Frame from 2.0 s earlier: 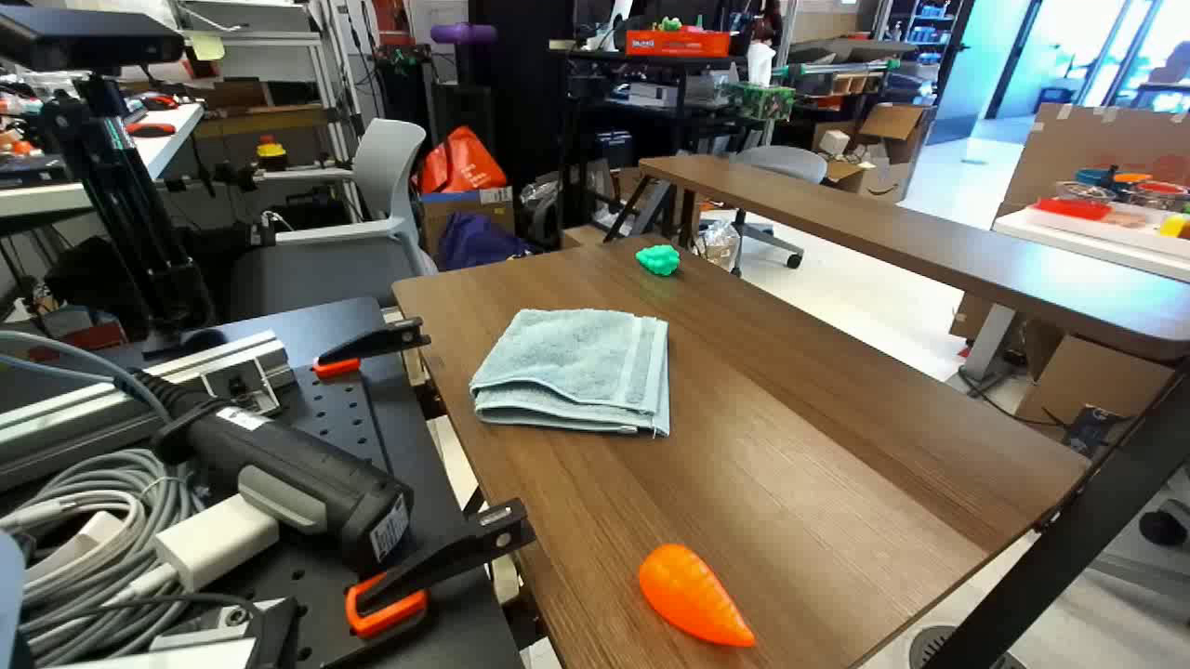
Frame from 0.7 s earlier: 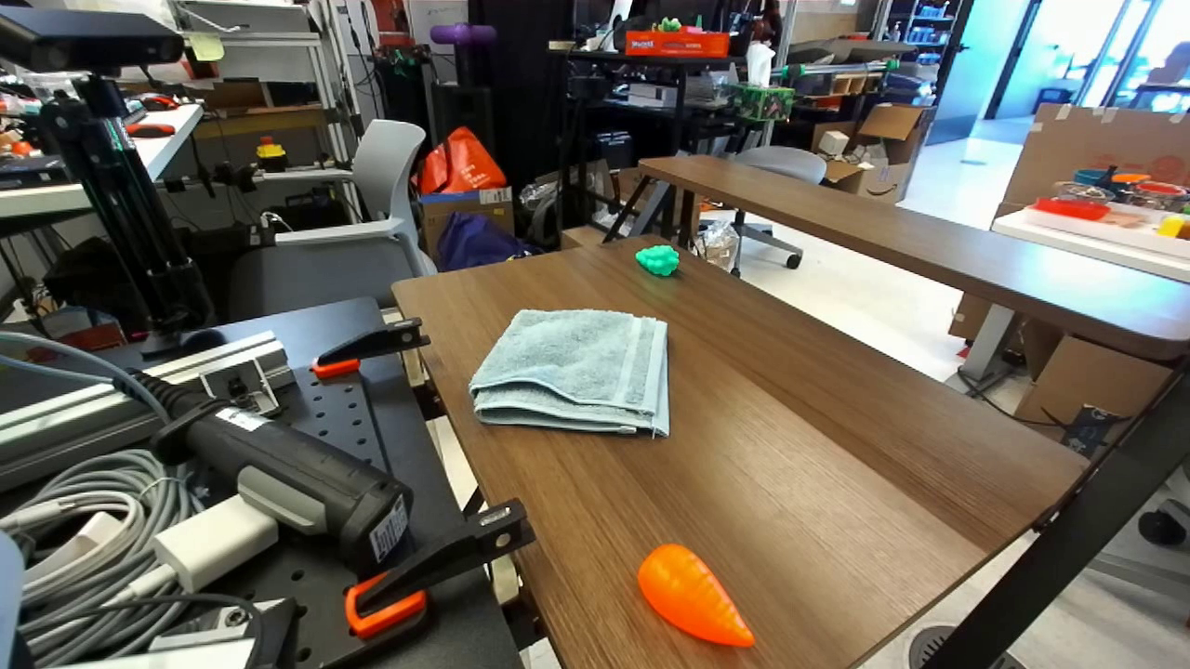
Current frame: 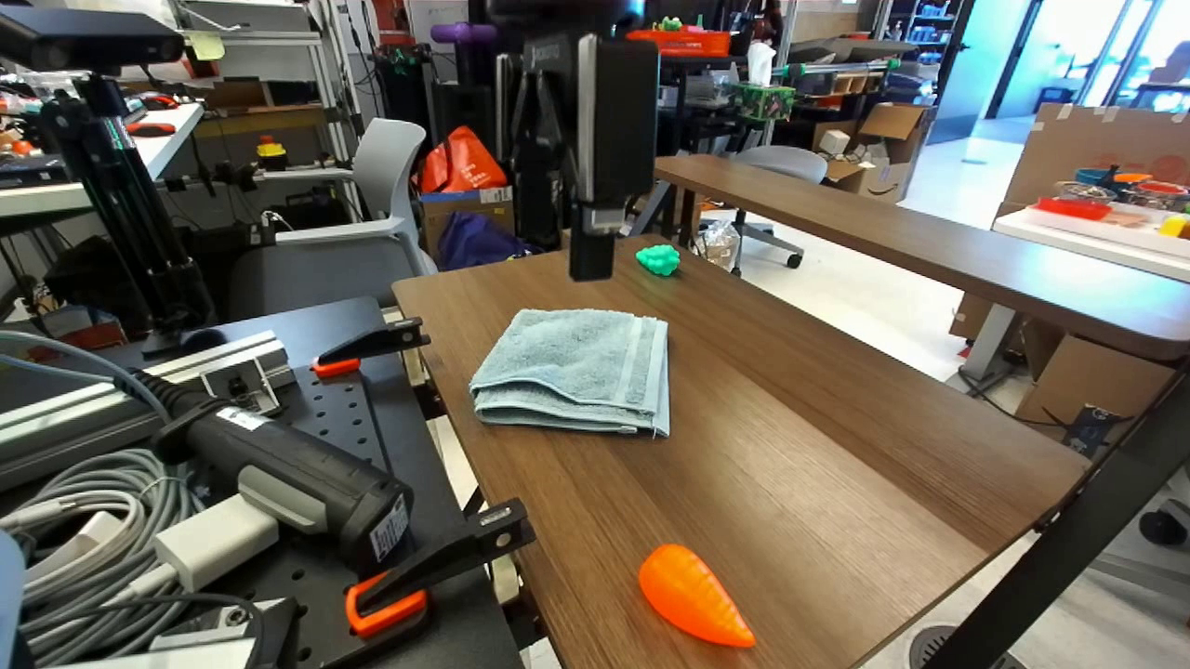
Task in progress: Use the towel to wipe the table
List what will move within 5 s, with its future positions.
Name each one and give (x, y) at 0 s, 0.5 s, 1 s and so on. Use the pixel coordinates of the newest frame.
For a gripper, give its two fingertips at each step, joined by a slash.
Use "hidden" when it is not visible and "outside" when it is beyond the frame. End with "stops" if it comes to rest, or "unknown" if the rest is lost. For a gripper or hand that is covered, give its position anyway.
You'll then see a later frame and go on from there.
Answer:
light blue folded towel: (578, 372) (578, 372) (578, 372) (578, 372) (578, 372) (576, 370) (562, 359) (543, 346) (501, 317) (543, 302) (601, 319)
gripper: (591, 274)/(538, 235) (575, 297)/(522, 251) (524, 315)/(493, 270) (567, 317)/(543, 278) (567, 345)/(545, 303) (572, 362)/(554, 316) (553, 390)/(537, 345) (539, 382)/(523, 339) (488, 348)/(468, 312) (526, 326)/(508, 288) (589, 333)/(577, 290)

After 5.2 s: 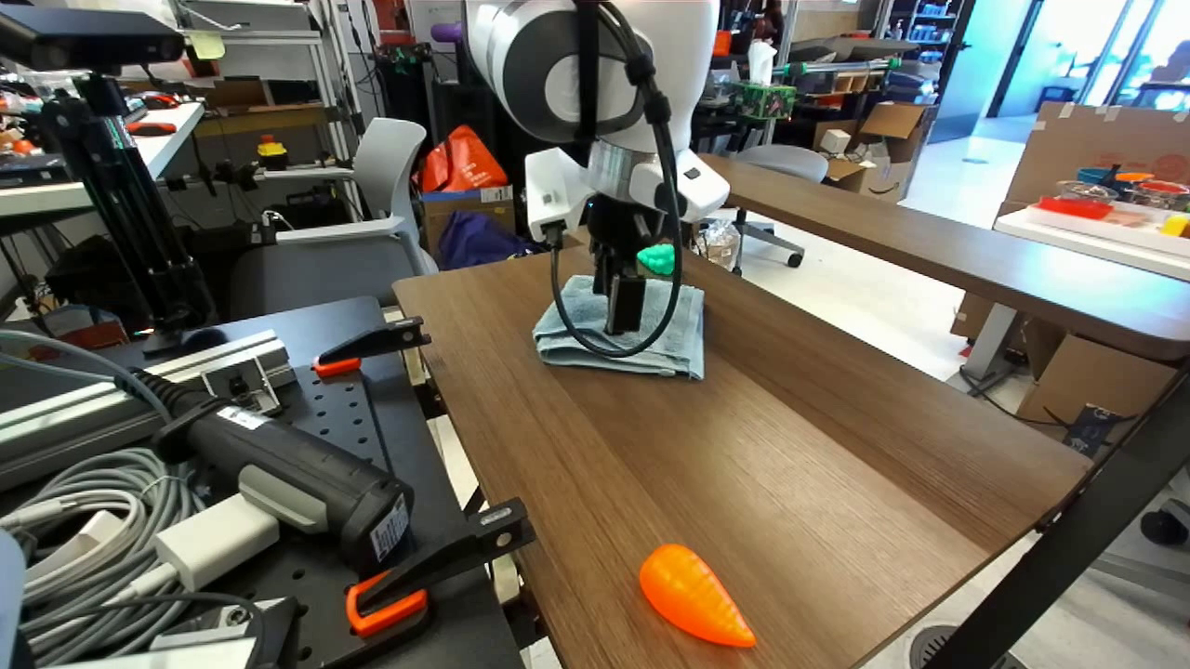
light blue folded towel: (625, 329) (622, 341) (546, 337) (518, 340) (552, 360) (573, 382) (568, 409) (581, 424) (600, 434) (619, 444) (661, 426)
gripper: (611, 341)/(600, 295) (634, 360)/(625, 311) (518, 367)/(503, 324) (528, 367)/(512, 325) (617, 403)/(600, 354) (526, 413)/(502, 370) (538, 425)/(515, 385) (639, 427)/(621, 382) (638, 428)/(618, 384) (620, 444)/(598, 405) (661, 434)/(652, 394)

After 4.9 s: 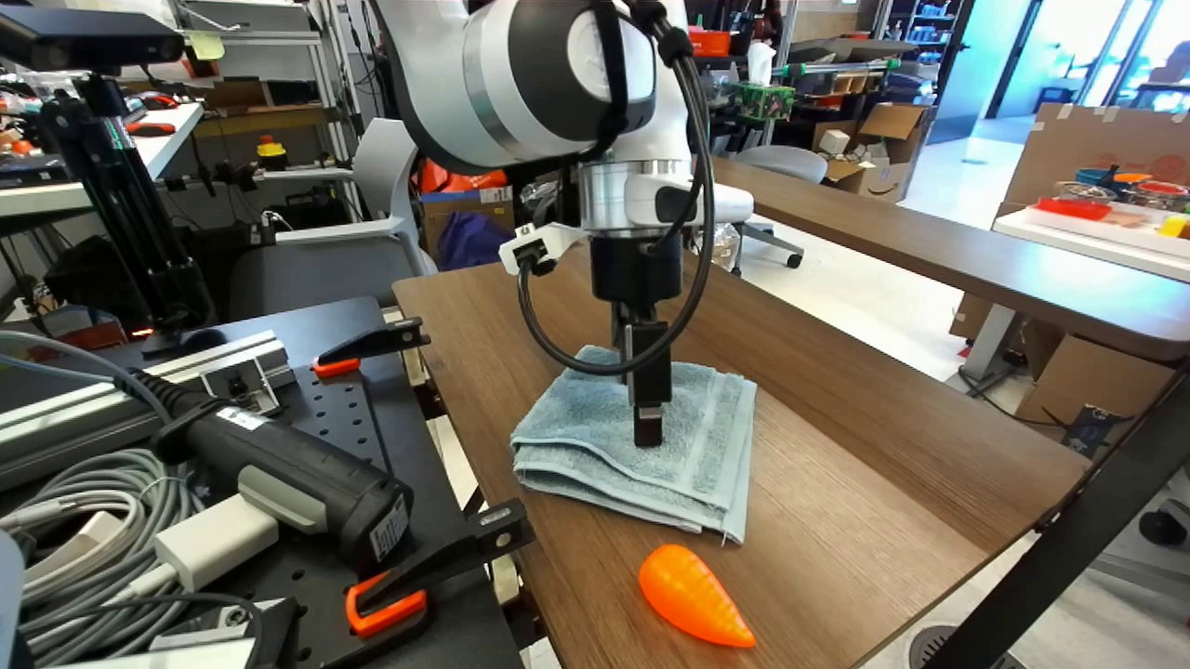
light blue folded towel: (642, 442) (711, 382) (742, 346) (700, 297) (722, 303) (758, 326) (803, 359) (849, 392) (850, 394) (814, 371) (804, 379)
small green toy: (658, 260) (658, 260) (658, 260) (634, 246) stops
gripper: (647, 441)/(633, 403) (708, 412)/(710, 366) (734, 371)/(745, 323) (686, 311)/(704, 265) (709, 319)/(729, 270) (723, 330)/(746, 281) (749, 346)/(768, 295) (870, 400)/(883, 334) (910, 434)/(917, 364) (840, 402)/(832, 340) (827, 430)/(810, 376)

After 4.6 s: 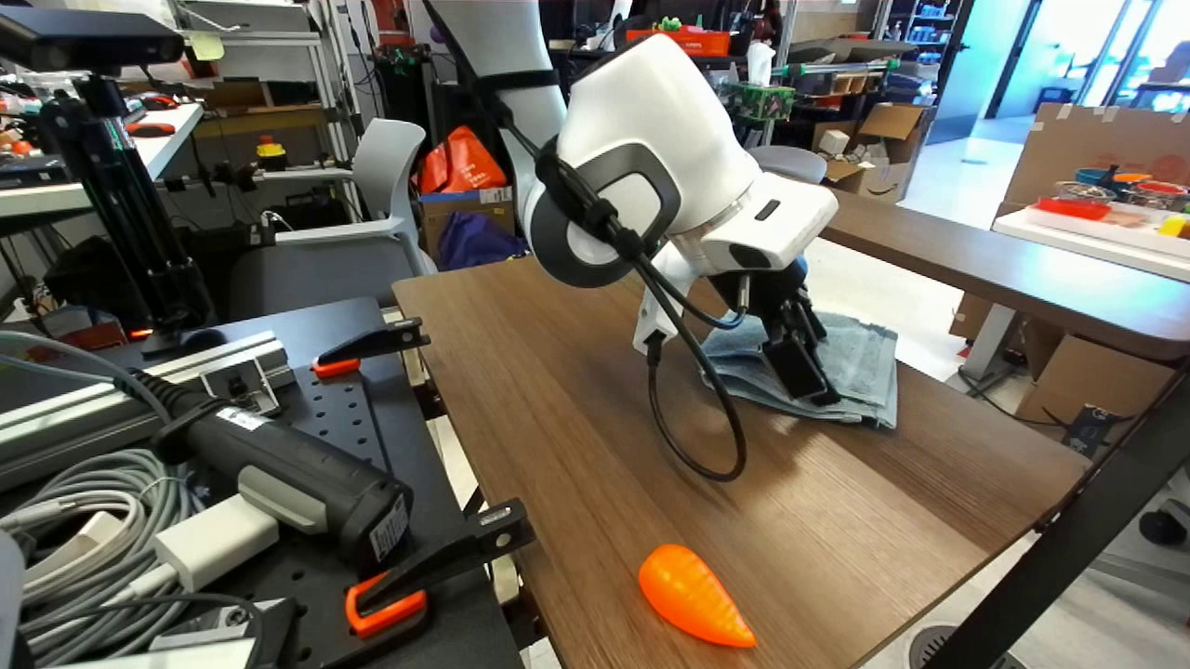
light blue folded towel: (805, 366) (803, 382) (801, 398) (801, 398) (801, 398) (798, 403) (839, 429) (853, 438) (852, 439) (868, 486) (811, 486)
gripper: (827, 399)/(816, 340) (838, 440)/(820, 385) (869, 457)/(848, 396) (850, 447)/(830, 391) (826, 374)/(807, 334) (771, 418)/(764, 374) (804, 444)/(804, 398) (820, 451)/(820, 405) (819, 450)/(818, 405) (838, 502)/(825, 443) (793, 517)/(766, 444)

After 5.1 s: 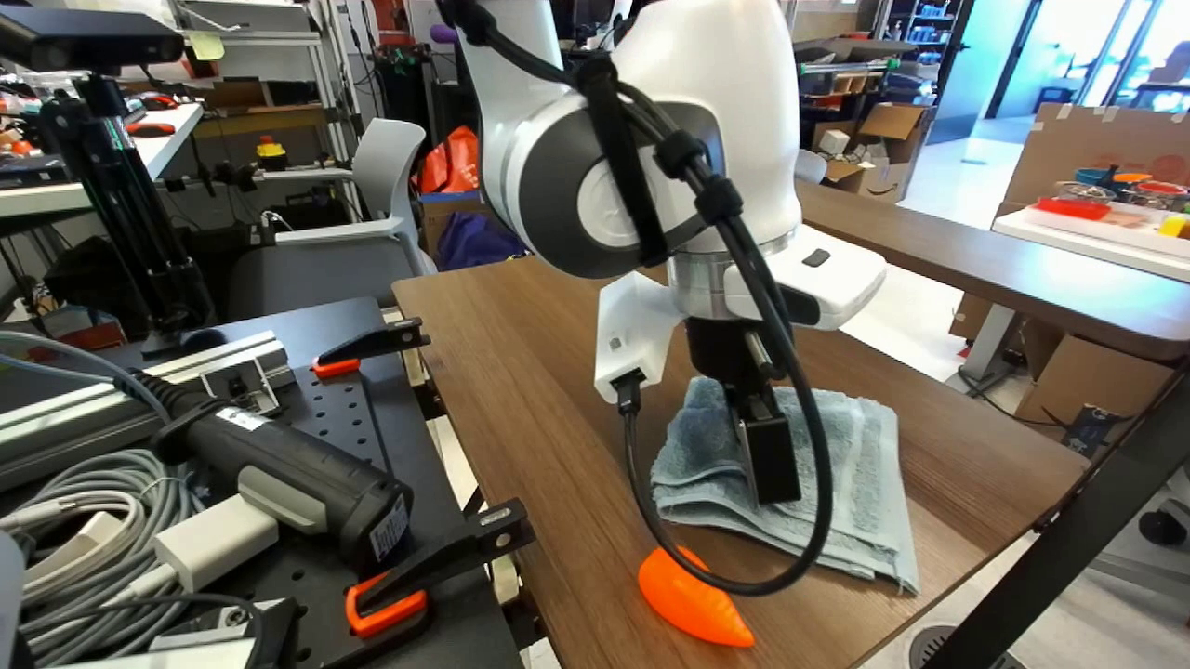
light blue folded towel: (786, 479) (767, 452) (815, 449) (840, 449) (811, 459) (757, 451) (704, 444) (752, 450) (856, 465) (863, 459) (752, 427)
gripper: (762, 503)/(737, 432) (738, 476)/(723, 409) (817, 473)/(810, 405) (809, 475)/(794, 406) (789, 485)/(759, 415) (788, 489)/(759, 421) (691, 468)/(667, 409) (676, 465)/(655, 405) (838, 464)/(823, 395) (841, 477)/(830, 410) (733, 454)/(713, 394)

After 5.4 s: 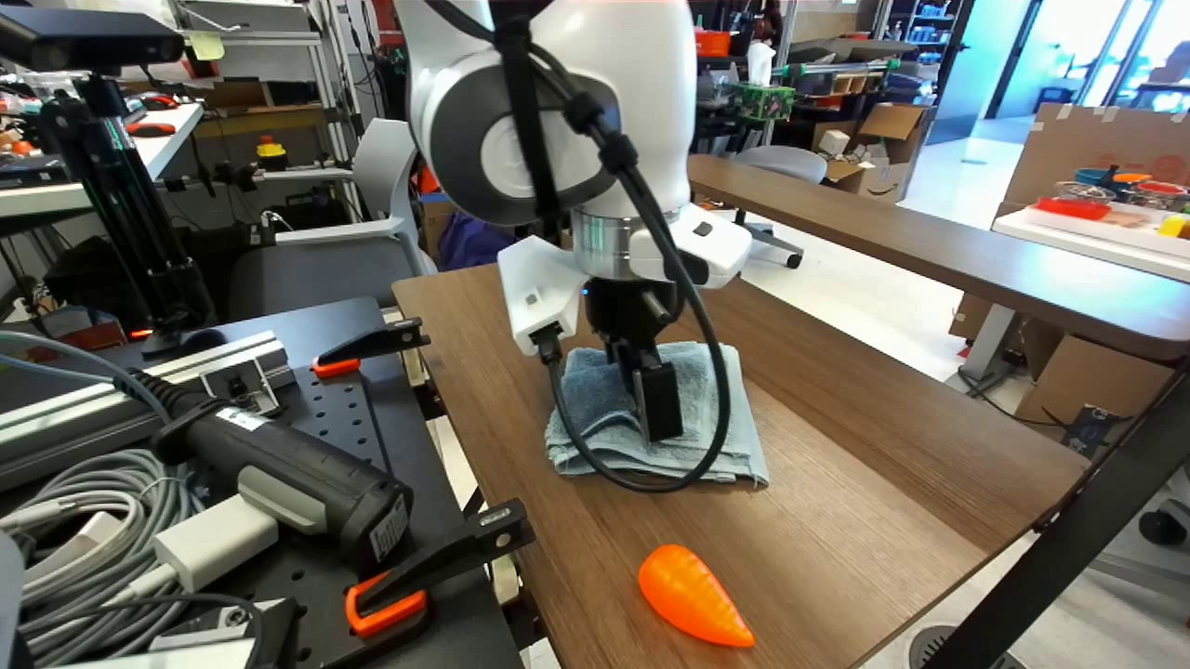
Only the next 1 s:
light blue folded towel: (656, 416) (669, 395) (699, 385)
gripper: (645, 445)/(617, 388) (665, 410)/(640, 357) (718, 345)/(690, 291)

